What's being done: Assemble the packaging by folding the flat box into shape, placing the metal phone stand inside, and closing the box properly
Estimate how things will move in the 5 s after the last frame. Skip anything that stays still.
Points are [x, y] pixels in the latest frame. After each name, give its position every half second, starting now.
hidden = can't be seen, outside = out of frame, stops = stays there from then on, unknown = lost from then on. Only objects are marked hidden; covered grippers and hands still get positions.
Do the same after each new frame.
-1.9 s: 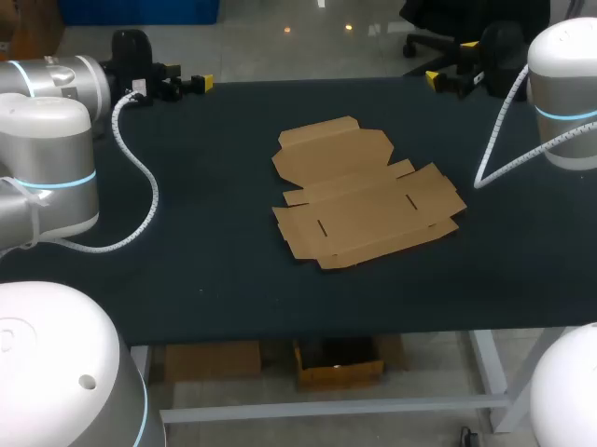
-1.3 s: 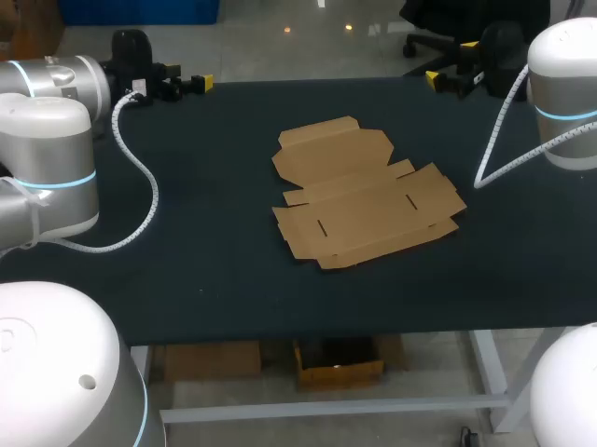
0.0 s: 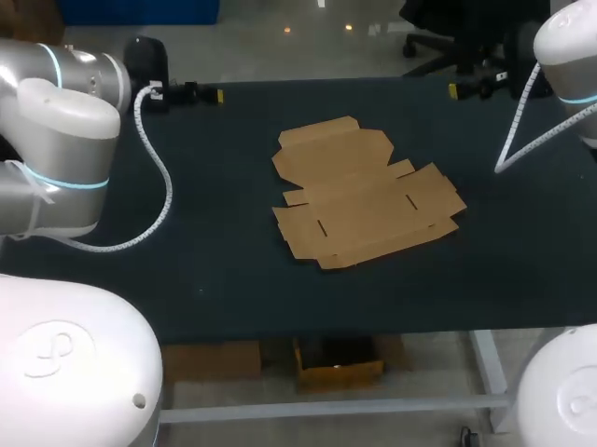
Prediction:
robot's left gripper: [198, 95] [202, 117] [200, 118] [201, 122] [207, 138] [209, 144] [210, 139] [210, 138] [216, 150] [219, 154] [221, 157]
robot's right gripper: [475, 83] [486, 106] [487, 108] [486, 113] [483, 133] [479, 151] [476, 164] [475, 165] [469, 176] [460, 184] [452, 182]

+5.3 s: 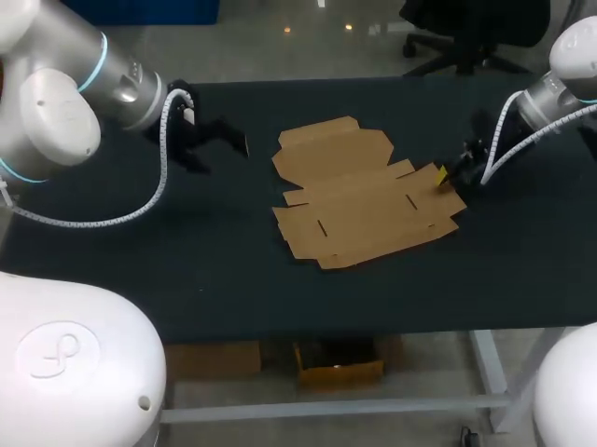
flat brown cardboard box: [364, 197] [364, 197] [363, 198] [359, 202] [355, 206] [351, 208] [351, 209] [351, 209] [350, 211] [347, 214] [344, 220]
robot's right gripper: [450, 184] [444, 186] [441, 188] [441, 192] [440, 198] [439, 207] [445, 195] [433, 191] [433, 199] [429, 201] [427, 212]

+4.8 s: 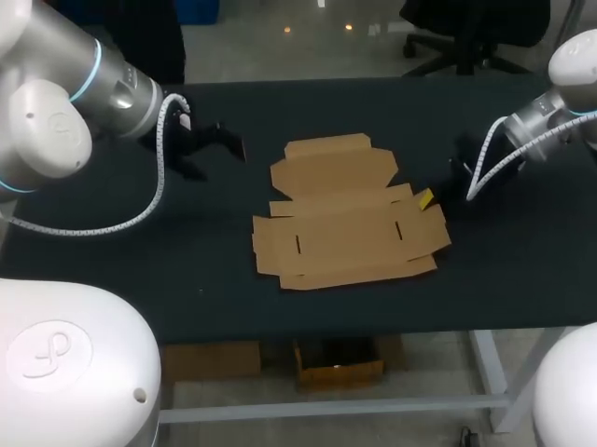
robot's left gripper: [221, 163] [219, 163] [218, 165] [218, 165] [219, 164] [216, 168] [218, 179] [225, 188] [226, 189] [231, 189] [243, 200]
robot's right gripper: [428, 206] [425, 217] [426, 220] [435, 216] [451, 196] [464, 179] [459, 172] [456, 183] [457, 190] [455, 189] [443, 193]

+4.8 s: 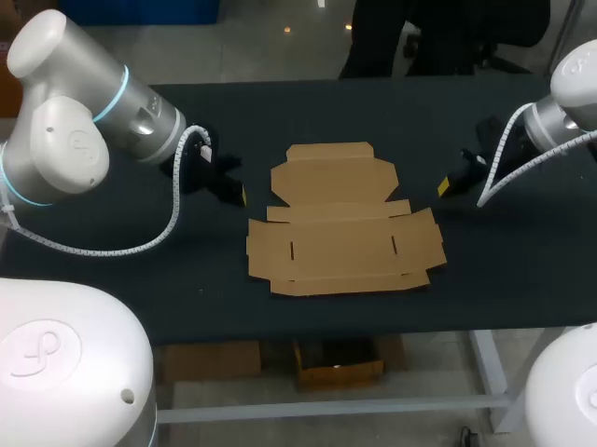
robot's left gripper: [239, 197] [250, 202] [253, 199] [252, 198] [249, 195] [249, 197] [255, 198] [257, 199] [256, 204] [255, 210] [255, 212]
robot's right gripper: [447, 192] [441, 194] [436, 196] [436, 200] [435, 199] [426, 199] [422, 201] [422, 203] stops

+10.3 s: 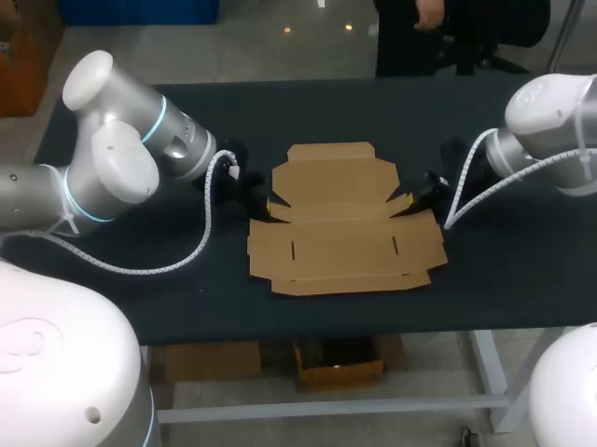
robot's left gripper: [265, 208] [268, 206] [268, 208] [272, 206] [275, 206] [279, 205] [283, 204] [285, 205] [289, 205] [290, 206] [293, 207]
robot's right gripper: [412, 206] [411, 205] [408, 203] [405, 202] [403, 202] [401, 202] [399, 201] [396, 200] [395, 202] [391, 203] [388, 203]

